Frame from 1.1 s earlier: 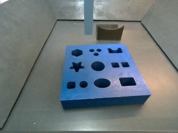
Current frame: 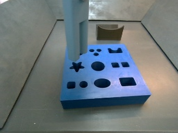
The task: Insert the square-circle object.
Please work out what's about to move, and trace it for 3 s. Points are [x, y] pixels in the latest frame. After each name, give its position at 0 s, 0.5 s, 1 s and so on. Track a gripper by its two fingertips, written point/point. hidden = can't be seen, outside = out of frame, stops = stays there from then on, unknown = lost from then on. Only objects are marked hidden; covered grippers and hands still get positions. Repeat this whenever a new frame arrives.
gray-blue square-circle peg: [76, 22] [72, 32] [73, 46] [74, 54] [75, 61] [78, 68] [80, 71]
white robot gripper: [83, 1]/[69, 0] [80, 18]/[69, 14] [76, 40]/[73, 32] [74, 50]/[74, 41] [76, 57]/[75, 48] [79, 67]/[79, 57] [80, 70]/[80, 61]

